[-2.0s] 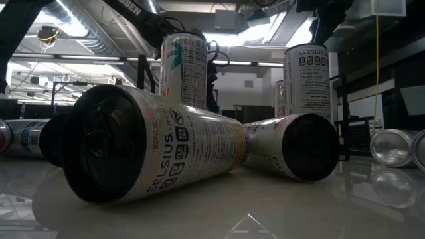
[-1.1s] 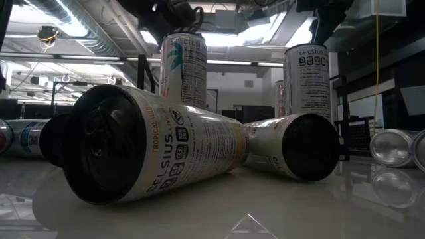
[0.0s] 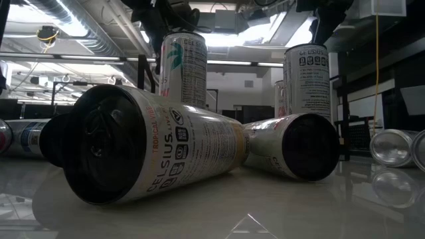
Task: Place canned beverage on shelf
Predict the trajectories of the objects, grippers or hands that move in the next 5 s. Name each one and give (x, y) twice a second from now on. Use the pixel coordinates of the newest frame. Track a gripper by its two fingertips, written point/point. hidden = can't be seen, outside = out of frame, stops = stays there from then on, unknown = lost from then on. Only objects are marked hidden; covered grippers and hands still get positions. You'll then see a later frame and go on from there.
robot's left gripper: (181, 92)/(186, 88) (180, 92)/(186, 88) (182, 91)/(188, 87) (194, 62)/(200, 55) (168, 36)/(174, 25) (121, 11)/outside outside outside outside outside outside
robot's right gripper: (313, 49)/(309, 56) (313, 49)/(309, 56) (313, 49)/(309, 56) (313, 49)/(309, 56) (313, 49)/(309, 56) (313, 49)/(309, 56) (313, 47)/(309, 55) (310, 43)/(307, 54) (299, 39)/(299, 51) stops

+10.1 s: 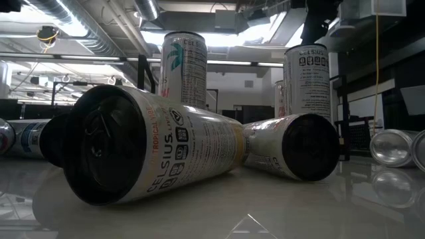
robot's left gripper: outside outside outside outside outside outside outside outside outside outside (194, 40)/(208, 26)

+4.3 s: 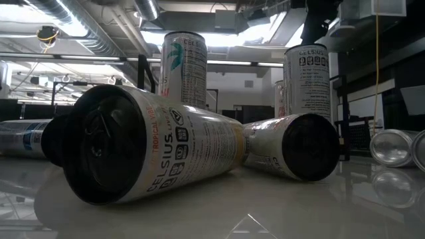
robot's left gripper: outside (186, 18)/(201, 0) (197, 66)/(209, 56) (198, 83)/(207, 78) (200, 83)/(207, 79) (200, 83)/(208, 79) (199, 83)/(210, 77) (193, 67)/(203, 59) (164, 15)/(169, 1) (130, 16)/outside (132, 47)/(134, 32)
robot's right gripper: (300, 40)/(299, 51) (300, 40)/(299, 51) (300, 39)/(299, 50) (300, 38)/(299, 50) (300, 38)/(299, 50) (300, 38)/(299, 50) (300, 38)/(299, 50) (291, 35)/(290, 46) (252, 6)/(250, 22) (215, 13)/(214, 29) (198, 43)/(200, 54)

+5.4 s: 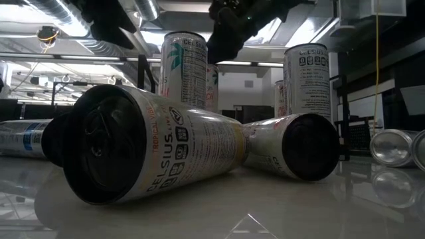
white Peach Vibe Celsius can: (205, 98) (205, 98) (206, 98) (230, 93) (248, 101) (246, 105) stops
silver and blue can: (24, 138) (24, 138) (24, 138) (24, 138) (24, 138) (23, 138) (20, 139) (17, 139) (12, 139) stops
robot's right gripper: (198, 56)/(201, 63) (200, 67)/(203, 74) (200, 72)/(202, 77) (224, 67)/(225, 73) (240, 75)/(241, 80) (238, 84)/(240, 88) (241, 87)/(242, 91) (243, 76)/(245, 81) (242, 50)/(242, 57) (243, 68)/(242, 75) (242, 77)/(241, 82)

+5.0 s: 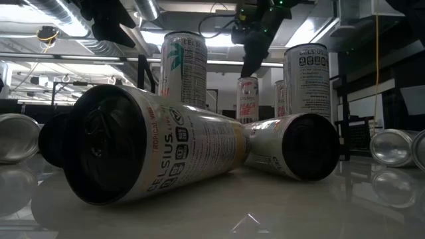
white Peach Vibe Celsius can: (248, 107) (248, 107) (251, 107) (256, 106) (260, 105) (263, 105) stops
robot's left gripper: (135, 46)/(134, 28) (135, 46)/(134, 29) (135, 46)/(134, 29) (135, 46)/(134, 29) (135, 46)/(134, 29) (135, 46)/(134, 29) (135, 46)/(134, 29) (135, 46)/(134, 29) (135, 46)/(135, 28) (140, 41)/(152, 25) (123, 61)/(143, 53)
robot's right gripper: (242, 77)/(241, 82) (245, 82)/(244, 87) (248, 83)/(247, 87) (256, 85)/(255, 89) (261, 82)/(260, 84) (259, 80)/(258, 83) (260, 81)/(259, 85) (260, 81)/(259, 85) (258, 80)/(256, 85) (253, 71)/(252, 76) (246, 57)/(246, 62)

